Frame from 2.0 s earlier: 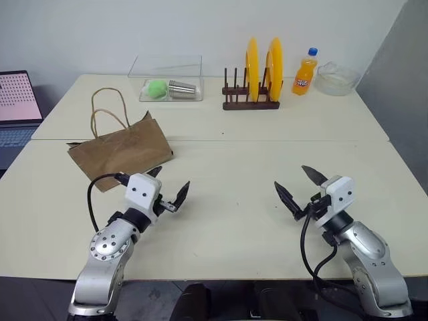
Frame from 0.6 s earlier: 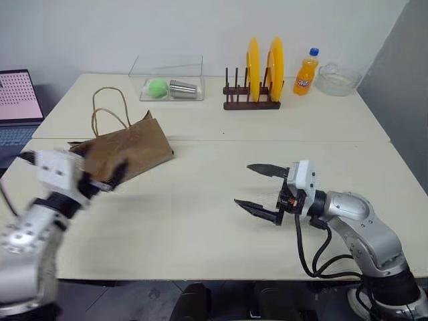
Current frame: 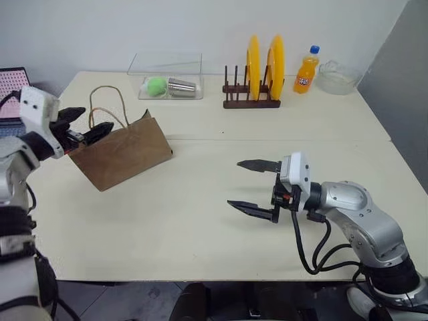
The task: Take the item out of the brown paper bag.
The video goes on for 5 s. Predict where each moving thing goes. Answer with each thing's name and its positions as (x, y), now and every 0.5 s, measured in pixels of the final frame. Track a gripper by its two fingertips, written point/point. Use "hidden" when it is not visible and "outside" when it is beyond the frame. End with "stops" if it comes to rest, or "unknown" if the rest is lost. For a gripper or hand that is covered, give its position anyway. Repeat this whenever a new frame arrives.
brown paper bag: (122, 148) (119, 148) (125, 144) (179, 118) (212, 129) (220, 122) (220, 123) (219, 128) (217, 131) (213, 133) (209, 136)
left gripper: (86, 108)/(114, 123) (101, 101)/(114, 110) (130, 88)/(132, 91) (191, 48)/(194, 52) (234, 63)/(235, 67) (244, 55)/(245, 58) (248, 59)/(249, 62) (242, 68)/(244, 72) (234, 74)/(238, 81) (222, 80)/(228, 93) (209, 85)/(218, 105)
right gripper: (237, 164)/(227, 201) (242, 163)/(231, 200) (250, 169)/(239, 206) (277, 173)/(259, 203) (284, 182)/(264, 209) (288, 181)/(266, 207) (291, 171)/(268, 196) (298, 157)/(272, 185) (300, 147)/(274, 177) (297, 149)/(272, 179) (295, 151)/(270, 181)

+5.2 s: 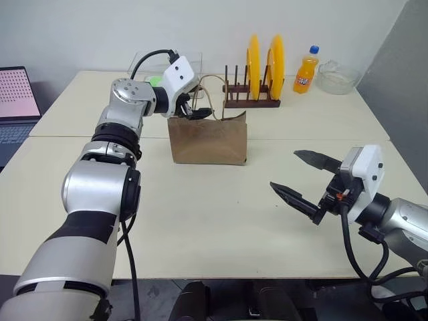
brown paper bag: (208, 136) (205, 136) (202, 136) (202, 136) (200, 144) (199, 167) (200, 184) (201, 183) (202, 183) (204, 183) (204, 179)
left gripper: (204, 87)/(214, 110) (181, 103)/(195, 128) (158, 128)/(176, 154) (159, 157)/(177, 181) (166, 188)/(182, 214) (164, 217)/(173, 247) (167, 228)/(174, 244) (182, 231)/(192, 219) (194, 235)/(206, 202) (199, 234)/(208, 217) (208, 213)/(212, 209)
right gripper: (294, 152)/(270, 182) (270, 135)/(256, 156) (247, 114)/(243, 122) (227, 105)/(227, 110) (218, 126)/(219, 131) (215, 151)/(214, 155) (225, 166)/(223, 175) (242, 187)/(238, 204) (256, 203)/(250, 226) (256, 202)/(251, 227) (253, 209)/(250, 236)

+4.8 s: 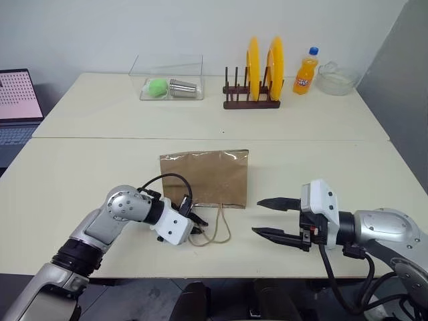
brown paper bag: (205, 183) (204, 176) (206, 173) (206, 173) (206, 174) (207, 171) (206, 168) (208, 165) (207, 164) stops
left gripper: (203, 231)/(209, 225) (213, 195)/(214, 194) (215, 182)/(217, 185) (212, 182)/(213, 185) (212, 177)/(214, 180) (216, 130)/(217, 134) (215, 111)/(216, 115) (216, 120)/(217, 123) (217, 121)/(218, 124) (216, 120)/(217, 122) (214, 117)/(216, 120)
right gripper: (257, 203)/(251, 229) (245, 216)/(244, 237) (219, 234)/(215, 213) (215, 230)/(213, 222) (218, 232)/(217, 230) (221, 236)/(220, 234) (226, 228)/(225, 230) (238, 203)/(240, 219) (196, 170)/(198, 185) (182, 162)/(184, 178) (188, 160)/(190, 176)

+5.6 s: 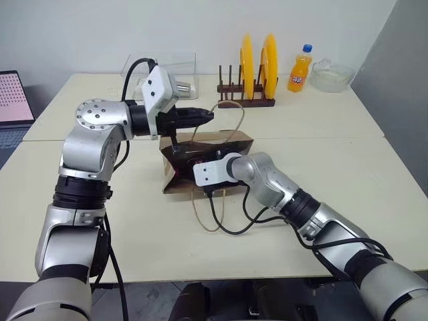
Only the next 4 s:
brown paper bag: (207, 162) (198, 160) (201, 155) (201, 155) (200, 154) (201, 154) (202, 149) (200, 144) (199, 140)
cola bottle with red cap: (207, 165) (191, 166) (193, 136) (295, 119) (304, 171) (306, 167) stops
left gripper: (213, 113)/(214, 116) (209, 109)/(211, 112) (210, 109)/(211, 112) (211, 112)/(213, 116) (212, 112)/(213, 116) (213, 113)/(214, 116) (211, 105)/(213, 110) (191, 101)/(199, 115) (142, 121)/(163, 137)
right gripper: (195, 156)/(198, 173) (183, 157)/(187, 177) (199, 122)/(196, 159) (300, 109)/(291, 138) (300, 161)/(299, 179) (311, 151)/(308, 178) (286, 136)/(274, 173) (269, 138)/(243, 168) (272, 131)/(244, 159)

